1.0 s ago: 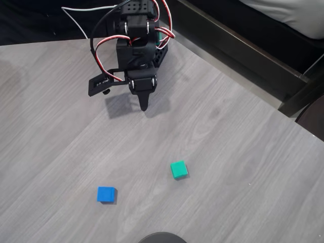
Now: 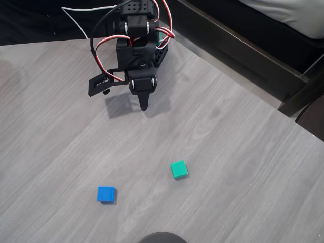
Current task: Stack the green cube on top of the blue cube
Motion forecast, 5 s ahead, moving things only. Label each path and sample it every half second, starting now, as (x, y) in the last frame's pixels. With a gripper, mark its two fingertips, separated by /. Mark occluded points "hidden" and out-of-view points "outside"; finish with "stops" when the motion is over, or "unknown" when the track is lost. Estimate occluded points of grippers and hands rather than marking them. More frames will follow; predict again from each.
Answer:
green cube: (179, 170) (179, 170) (179, 170) (179, 170) (179, 170) (179, 170) (179, 170) (179, 170) hidden (98, 184) (99, 187)
gripper: (143, 108)/(143, 108) (143, 108)/(143, 108) (143, 108)/(143, 108) (143, 108)/(143, 108) (150, 108)/(150, 108) (154, 112)/(155, 115) (172, 149)/(175, 172) (177, 155)/(182, 178) (166, 166)/(167, 174) (105, 180)/(102, 189) (100, 180)/(97, 189)

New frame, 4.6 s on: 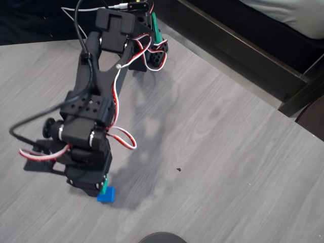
green cube: (98, 184) (100, 187) (101, 191) (102, 193) stops
gripper: (103, 179)/(99, 188) (102, 181)/(99, 190) (106, 185)/(103, 193) (109, 187)/(106, 196) (108, 188)/(102, 209) (115, 179)/(106, 217) (151, 118)/(153, 154) (152, 104)/(156, 127) (152, 107)/(158, 125) (151, 112)/(157, 133) (151, 109)/(151, 109)

